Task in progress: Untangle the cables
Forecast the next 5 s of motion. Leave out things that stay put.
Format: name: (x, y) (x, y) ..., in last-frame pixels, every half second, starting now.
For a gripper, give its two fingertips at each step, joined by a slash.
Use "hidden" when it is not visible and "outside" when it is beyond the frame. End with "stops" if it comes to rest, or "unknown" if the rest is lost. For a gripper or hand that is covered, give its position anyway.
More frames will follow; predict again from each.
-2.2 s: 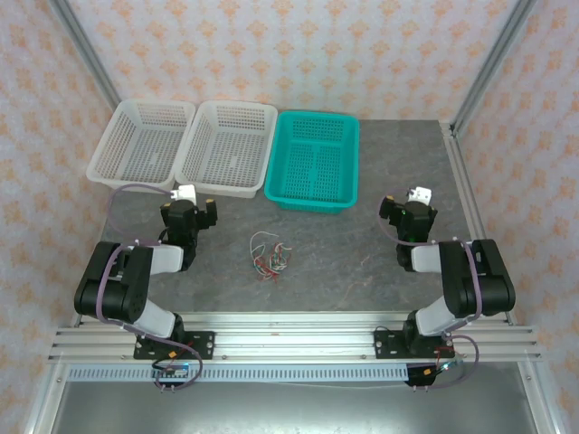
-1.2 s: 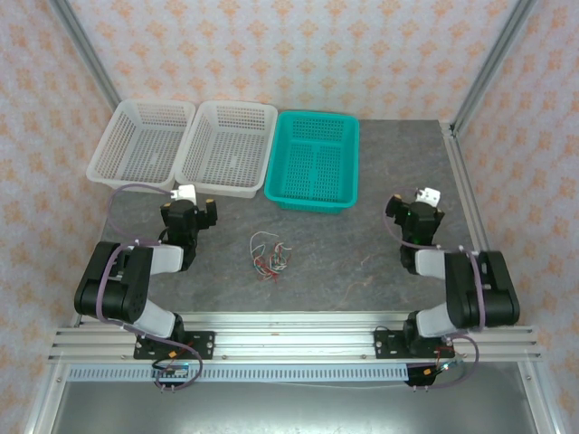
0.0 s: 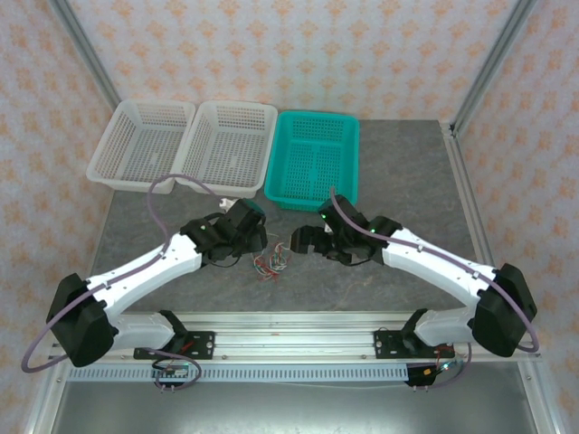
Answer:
white cable: (267, 251) (267, 251) (267, 251) (267, 251) (268, 248) (256, 247) (252, 248) (262, 241) (269, 242) (274, 244) (280, 246)
white cable: (274, 261) (274, 261) (274, 261) (274, 261) (272, 258) (252, 257) (246, 258) (258, 254) (268, 252) (277, 251) (287, 250)
tangle of red, green and white cables: (271, 261) (271, 261) (271, 261) (271, 261) (271, 259) (251, 256) (246, 257) (256, 252) (266, 250) (276, 250) (285, 250)
robot's left gripper: (245, 238)/(260, 236) (242, 235)/(256, 235) (238, 225)/(254, 224) (252, 246)/(269, 245) (258, 255)/(278, 255) (257, 242)/(259, 242) (246, 247)/(247, 247) (262, 237)/(263, 237) (266, 228)/(267, 227) (261, 226)/(273, 211) (258, 180)/(279, 193)
robot's right gripper: (296, 245)/(326, 251) (295, 243)/(320, 250) (285, 247)/(293, 251) (285, 246)/(285, 246) (276, 239)/(276, 239) (299, 232)/(300, 232) (356, 191)/(356, 191) (292, 253)/(307, 258) (263, 240)/(273, 237) (279, 231)/(279, 231) (297, 239)/(297, 239)

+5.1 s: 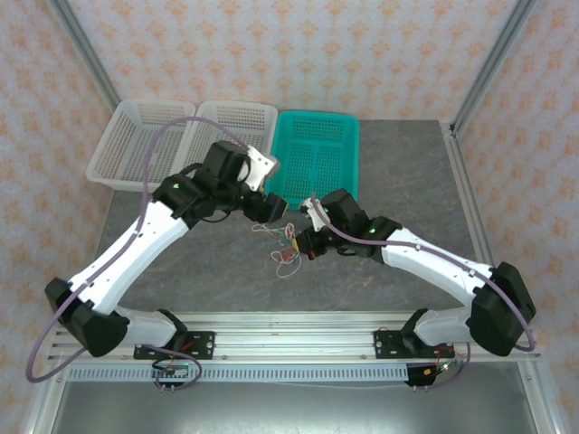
white cable: (281, 247) (281, 247) (283, 246) (289, 244) (288, 249) (287, 241) (258, 206) (197, 166) (213, 186) (224, 198) (228, 204)
white cable: (289, 250) (289, 250) (291, 250) (299, 252) (295, 256) (296, 259) (306, 267) (311, 272) stops
tangle of red, green and white cables: (287, 250) (287, 250) (289, 250) (298, 253) (294, 255) (296, 258) (306, 267) (311, 272) stops
robot's left gripper: (262, 191)/(283, 204) (254, 220)/(274, 220) (263, 217)/(268, 217) (262, 190)/(262, 190) (265, 203)/(265, 202) (264, 189)/(264, 189) (184, 130)/(184, 130) (148, 116)/(148, 116) (176, 153)/(176, 153) (209, 189)/(209, 189) (205, 188)/(205, 188)
robot's right gripper: (297, 242)/(297, 242) (297, 245)/(297, 245) (296, 244)/(296, 244) (311, 255)/(313, 254) (302, 240)/(320, 230) (293, 238)/(298, 235) (304, 249)/(315, 246) (315, 255)/(333, 251) (299, 217)/(323, 206) (244, 224)/(263, 209) (237, 218)/(238, 218)

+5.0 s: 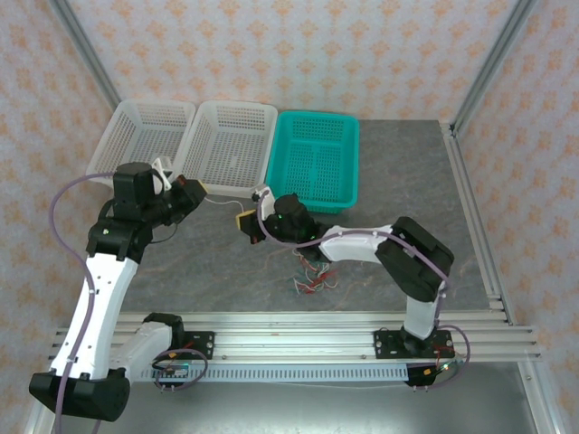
white cable: (228, 204) (271, 160) (295, 165) (313, 171) (318, 177) stops
white cable: (313, 274) (313, 274) (313, 274) (313, 274) (313, 274) (313, 274) (313, 274) (313, 274) (314, 274) (312, 270) (313, 259)
tangle of red, green and white cables: (313, 274) (313, 274) (313, 274) (313, 274) (313, 274) (313, 274) (313, 274) (313, 274) (314, 275) (311, 272) (312, 261)
robot's left gripper: (205, 188)/(205, 188) (180, 196)/(201, 183) (182, 210)/(202, 200) (183, 216)/(203, 204) (207, 230)/(226, 220) (267, 254)/(288, 252) (275, 256)/(297, 256) (275, 254)/(297, 255) (275, 254)/(298, 254) (299, 249)/(322, 249) (295, 243)/(311, 247)
robot's right gripper: (237, 218)/(238, 218) (275, 129)/(276, 129) (310, 95)/(310, 95) (310, 160)/(324, 166) (339, 131)/(363, 137) (345, 245)/(365, 251) (336, 275)/(343, 280) (336, 281)/(341, 284) (335, 282)/(336, 283) (325, 250)/(325, 251) (318, 235)/(318, 235)

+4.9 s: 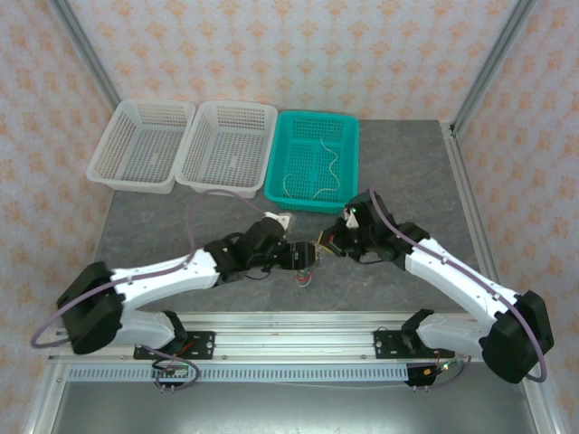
white cable: (309, 263) (315, 251) (314, 245) (314, 237) (315, 230) (316, 227) (318, 224) (316, 229) (310, 239) (307, 240) (302, 236)
tangle of red, green and white cables: (308, 267) (314, 254) (311, 247) (311, 239) (311, 233) (313, 232) (316, 231) (314, 235) (310, 243) (309, 247) (309, 248)
robot's left gripper: (294, 251)/(314, 252) (302, 239)/(312, 244) (307, 229)/(316, 235) (311, 228)/(312, 229) (313, 223)/(313, 223) (319, 223)/(319, 223) (323, 220)/(324, 220) (298, 210)/(311, 207) (300, 216)/(312, 215) (312, 224)/(312, 224) (283, 200)/(283, 200)
robot's right gripper: (320, 242)/(320, 243) (313, 227)/(314, 227) (309, 224)/(310, 224) (309, 222)/(309, 222) (326, 219)/(336, 229) (312, 244)/(326, 251) (311, 233)/(322, 235) (309, 237)/(309, 237) (307, 248)/(307, 248) (306, 248)/(306, 248) (311, 258)/(313, 260)

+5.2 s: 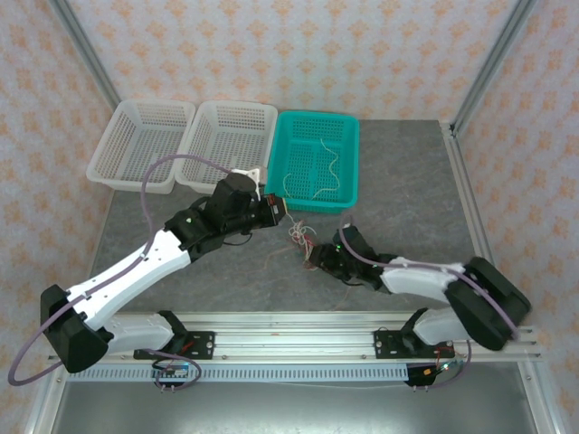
white cable: (300, 234) (294, 234) (287, 233) (268, 209) (277, 212) (276, 213) (269, 212) (263, 211) (284, 250) stops
tangle of red, green and white cables: (308, 249) (305, 251) (301, 253) (303, 257) (305, 265) (316, 261) (329, 253) (342, 246) (345, 241) (339, 244) (333, 247)
robot's left gripper: (283, 205)/(284, 205) (284, 206)/(284, 206) (274, 207)/(275, 207) (214, 131)/(214, 131) (240, 159)/(240, 159) (216, 151)/(216, 151) (144, 163)/(144, 163) (162, 170)/(162, 170) (186, 239)/(204, 225) (266, 226)/(284, 239) (297, 223)/(308, 239)
robot's right gripper: (312, 256)/(322, 262) (299, 239)/(318, 230) (278, 231)/(281, 228) (284, 244)/(294, 241) (288, 243)/(313, 231) (292, 247)/(305, 242) (318, 242)/(338, 244) (342, 245)/(343, 245) (344, 237)/(346, 237) (334, 242)/(335, 242) (326, 248)/(328, 248)

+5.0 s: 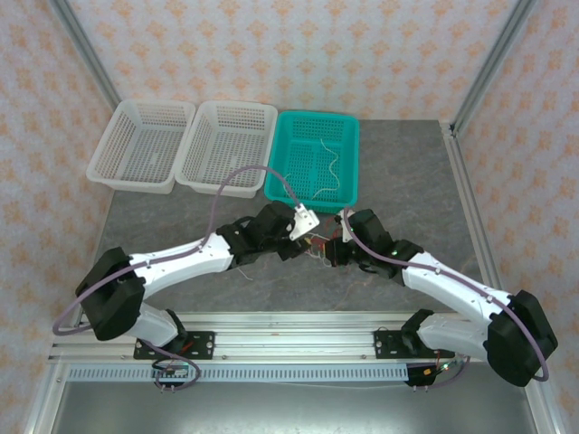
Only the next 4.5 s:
white cable: (283, 250) (282, 255) (281, 259) (281, 259) (281, 256) (287, 250) (288, 235) (224, 203) (250, 214) (265, 197)
tangle of red, green and white cables: (333, 247) (337, 252) (340, 257) (337, 249) (334, 248) (340, 259) (349, 258) (355, 257) (359, 259) (360, 260)
robot's left gripper: (297, 224)/(307, 240) (309, 224)/(309, 224) (287, 201)/(287, 201) (296, 229)/(311, 247) (313, 235)/(313, 235) (306, 222)/(306, 222) (278, 195)/(278, 195) (209, 171)/(209, 171) (231, 178)/(231, 178) (266, 163)/(266, 163)
robot's right gripper: (326, 248)/(328, 248) (330, 244)/(334, 244) (346, 257)/(348, 258) (337, 246)/(339, 246) (334, 251)/(338, 251) (342, 255)/(349, 258) (352, 258)/(356, 260) (359, 259)/(363, 262) (354, 236)/(378, 254) (356, 200)/(376, 217)

